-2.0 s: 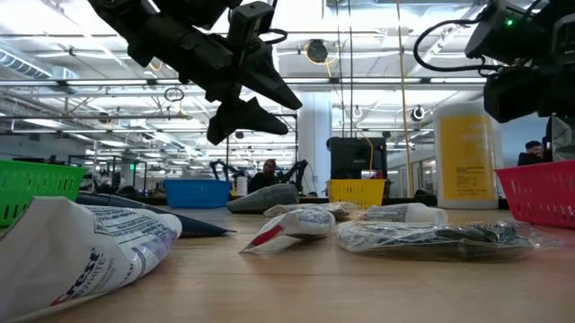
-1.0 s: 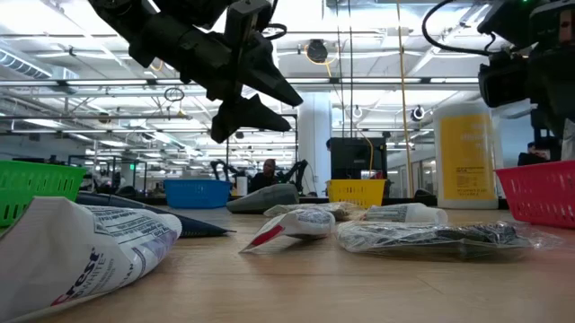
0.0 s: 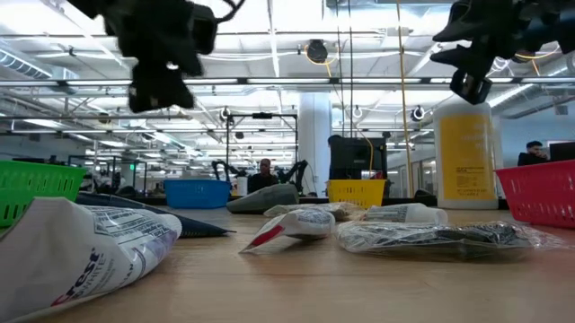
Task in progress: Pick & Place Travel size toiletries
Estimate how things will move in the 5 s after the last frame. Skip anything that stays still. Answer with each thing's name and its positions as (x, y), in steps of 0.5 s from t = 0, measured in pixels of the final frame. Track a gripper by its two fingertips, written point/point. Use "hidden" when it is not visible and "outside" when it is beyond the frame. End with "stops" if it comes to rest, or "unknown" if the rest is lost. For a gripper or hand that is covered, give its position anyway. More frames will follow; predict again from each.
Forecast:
dark blue tube: (146, 217) (146, 217) (146, 217) (146, 217) (146, 217) (146, 217) (147, 214) (219, 145) (282, 97) (312, 67) (315, 60)
robot's left gripper: (193, 103)/(198, 73) (117, 53)/(123, 15) (137, 74)/(140, 45) (139, 122)/(139, 80) (125, 192)/(124, 171) (119, 249)/(106, 253) (117, 239)/(110, 241) (213, 151)/(216, 148) (288, 102)/(297, 93) (313, 73)/(321, 63) (314, 67)/(322, 57)
robot's right gripper: (434, 39)/(430, 55) (428, 47)/(425, 62) (428, 47)/(425, 62) (428, 47)/(425, 62) (428, 47)/(425, 62) (428, 47)/(425, 62) (426, 49)/(423, 63) (422, 46)/(419, 60) (382, 19)/(379, 32) outside/(369, 10) (346, 32)/(346, 60)

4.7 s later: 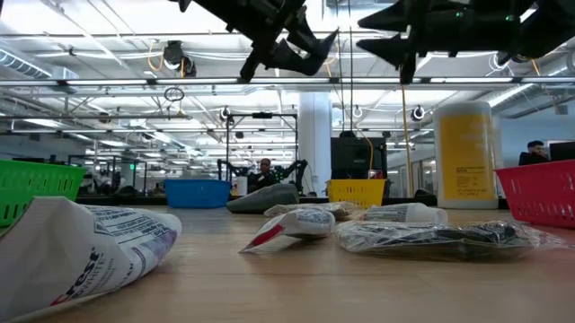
dark blue tube: (317, 57) (313, 63) (310, 69) (308, 74) (307, 78) (306, 83) (330, 99) (352, 114) (358, 130) (358, 149) (358, 167)
robot's left gripper: (316, 65)/(324, 55) (309, 74)/(318, 65) (302, 83)/(312, 75) (304, 81)/(312, 76) (303, 82)/(311, 77) (301, 85)/(313, 78) (293, 92)/(314, 79) (280, 82)/(297, 66) (246, 91)/(263, 74) (238, 96)/(255, 77) (238, 96)/(255, 77)
robot's right gripper: (358, 23)/(357, 42) (340, 24)/(339, 54) (323, 43)/(328, 66) (322, 53)/(324, 69) (323, 68)/(323, 69) (323, 70)/(323, 70) (341, 79)/(341, 79) (357, 103)/(357, 103) (351, 124)/(351, 124) (352, 153)/(352, 153) (351, 154)/(354, 156)

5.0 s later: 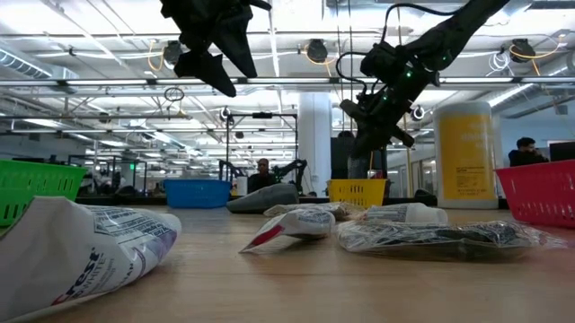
grey bottle: (265, 199) (265, 199) (265, 199) (265, 199) (265, 199) (263, 198) (242, 173) (195, 111) (102, 90) (20, 99) (2, 111)
robot's left gripper: (238, 96)/(255, 77) (240, 95)/(254, 79) (243, 111)/(250, 105) (257, 158)/(254, 160) (262, 195)/(258, 199) (265, 211)/(262, 214) (246, 190)/(249, 187) (204, 123)/(212, 111) (103, 111)/(117, 93) outside outside
robot's right gripper: (351, 154)/(354, 156) (350, 120)/(360, 126) (357, 63)/(362, 73) (364, 51)/(367, 63) (364, 48)/(367, 61) (363, 54)/(367, 67) (363, 61)/(366, 75) stops

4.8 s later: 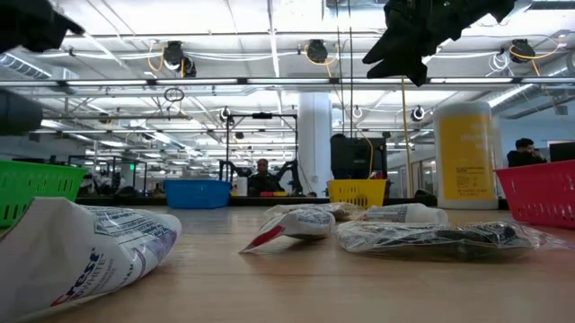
plastic-wrapped beige item: (314, 211) (314, 211) (314, 211) (314, 211) (314, 211) (314, 211) (312, 212) (313, 210) (328, 198) (373, 151) (456, 116)
robot's left gripper: outside outside outside (28, 113)/(57, 102) (121, 83)/(141, 64) (144, 86)/(163, 69) (145, 87)/(164, 70) (145, 87)/(164, 70) (145, 87)/(164, 70) (146, 86)/(164, 70) (164, 77)/(180, 59)
robot's right gripper: (363, 61)/(366, 74) (363, 61)/(366, 74) (365, 56)/(366, 70) (333, 29)/(333, 46) (348, 116)/(348, 125) (364, 167)/(354, 168) (355, 202)/(345, 200) (354, 223)/(351, 220) (357, 215)/(357, 215) (394, 149)/(394, 149) (498, 109)/(498, 109)

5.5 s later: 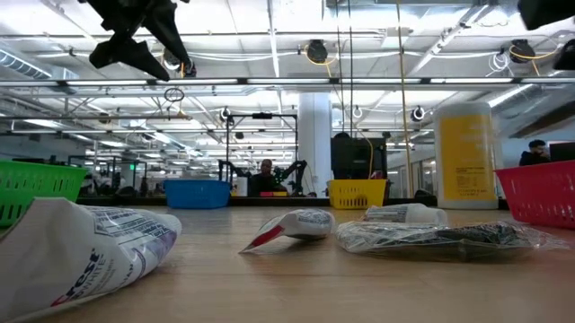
plastic-wrapped beige item: (550, 117) (560, 147) (567, 158) (570, 158) (568, 157) hidden hidden hidden hidden hidden hidden
small white and red toothpaste tube: (292, 228) (292, 228) (292, 228) (292, 228) (292, 228) (292, 228) (293, 227) (253, 222) (224, 219) (224, 182) (228, 118)
robot's left gripper: (173, 80)/(190, 62) (197, 85)/(213, 65) (208, 98)/(224, 74) (221, 92)/(242, 53) (228, 73)/(257, 30) (270, 117)/(309, 81) (265, 202)/(313, 174) (238, 229)/(278, 219) (211, 234)/(247, 230) (228, 209)/(234, 208) (244, 119)/(249, 117)
robot's right gripper: outside outside outside outside outside outside (573, 67)/(563, 81) (573, 68)/(562, 82) (573, 68)/(562, 81) (559, 65)/(550, 79) (544, 56)/(537, 71)

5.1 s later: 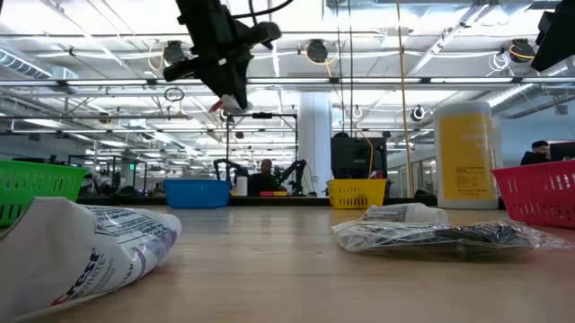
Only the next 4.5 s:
small white and red toothpaste tube: (229, 105) (212, 119) (195, 137) (202, 163) hidden hidden hidden hidden hidden hidden
robot's left gripper: (241, 111)/(245, 109) (219, 123)/(222, 123) (200, 142)/(203, 141) (208, 166)/(212, 165) (208, 178)/(213, 177) (205, 172)/(221, 169) (216, 125)/(230, 120) (222, 91)/(238, 78) (192, 64)/(215, 43) (166, 55)/(191, 22)
robot's right gripper: (543, 54)/(536, 69) (529, 47)/(523, 63) (497, 60)/(497, 73) (480, 65)/(483, 78) (469, 55)/(472, 69) (449, 24)/(449, 43) outside/(428, 5) outside (543, 37)/(506, 58) (538, 95)/(485, 102)

